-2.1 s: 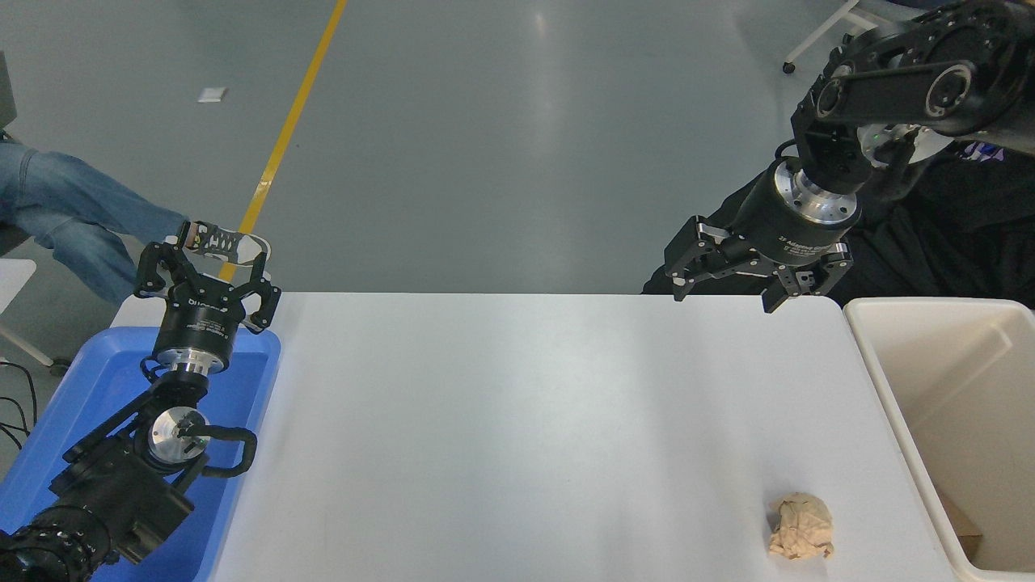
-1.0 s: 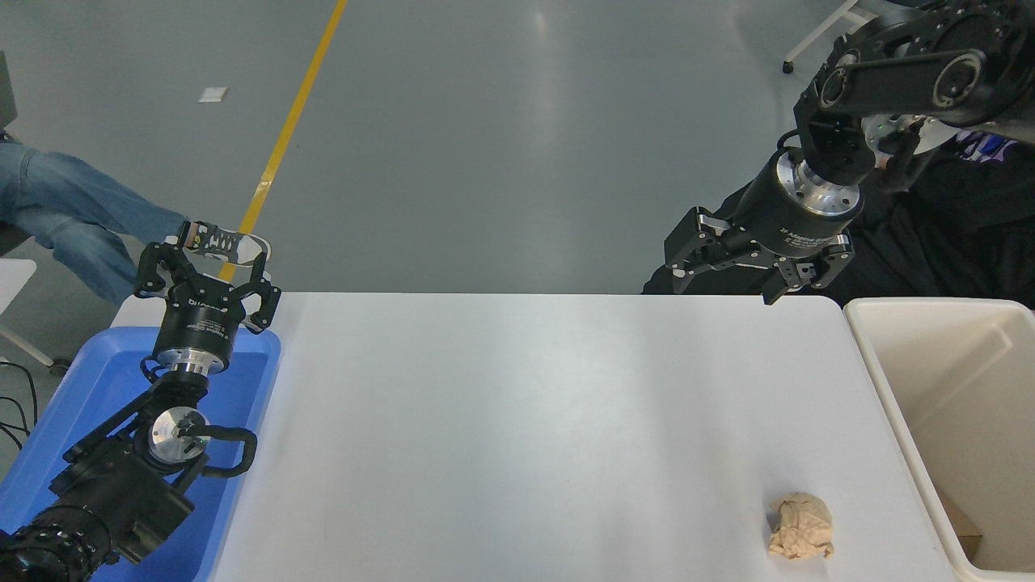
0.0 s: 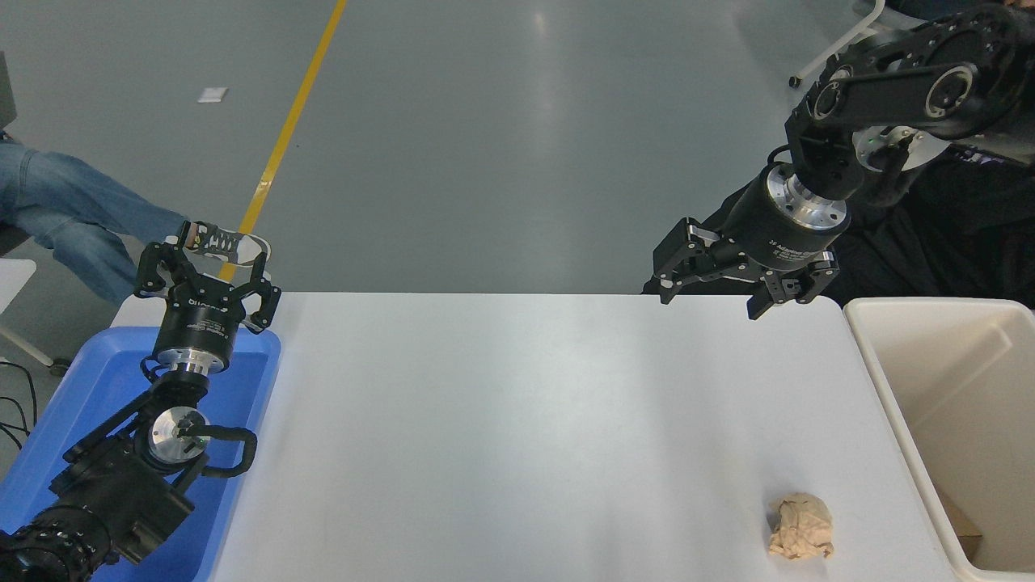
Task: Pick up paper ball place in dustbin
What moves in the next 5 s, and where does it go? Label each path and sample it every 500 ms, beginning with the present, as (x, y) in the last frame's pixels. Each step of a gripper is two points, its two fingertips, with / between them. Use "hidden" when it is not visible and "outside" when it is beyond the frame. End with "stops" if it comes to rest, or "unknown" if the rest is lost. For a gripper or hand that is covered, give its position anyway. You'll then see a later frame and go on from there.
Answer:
robot's right gripper: (670, 300)/(751, 315) (665, 305)/(745, 321) (657, 304)/(736, 321) (688, 325)/(767, 339) (746, 382)/(823, 386) (771, 461)/(846, 463) (773, 487)/(846, 499) (790, 510)/(864, 527) (784, 525)/(847, 542) (813, 538)/(813, 538) (816, 520)/(816, 520)

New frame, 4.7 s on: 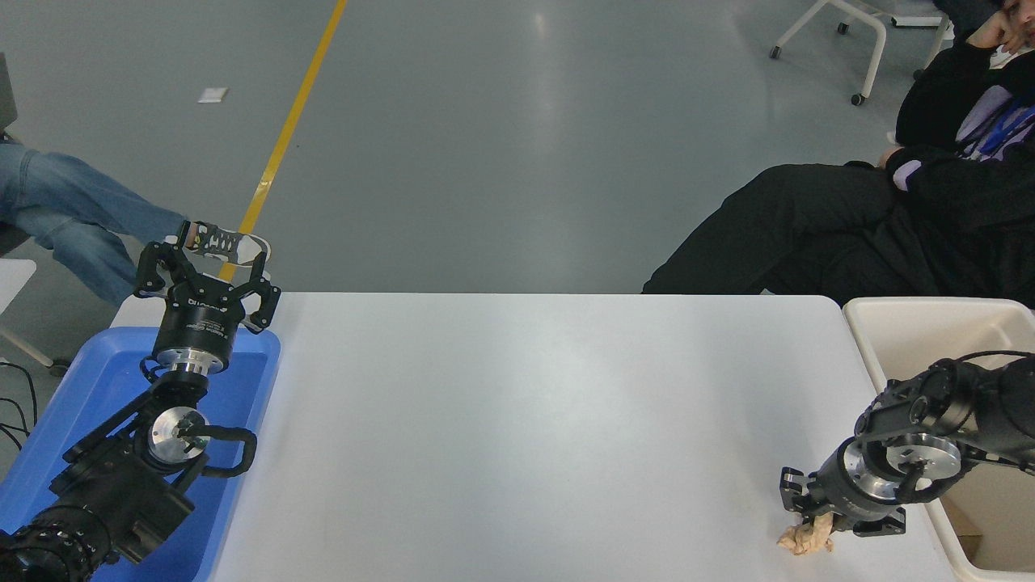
crumpled brown paper ball: (809, 532) (805, 497) (815, 382) (829, 305) (884, 290) (979, 311) (1027, 361) (1030, 392) (1020, 411) hidden hidden
robot's right gripper: (816, 532)/(816, 532) (811, 498)/(811, 498) (810, 366)/(810, 366) (825, 302)/(825, 302) (883, 280)/(883, 280) (1004, 301)/(1004, 301) outside outside (1032, 383)/outside outside outside

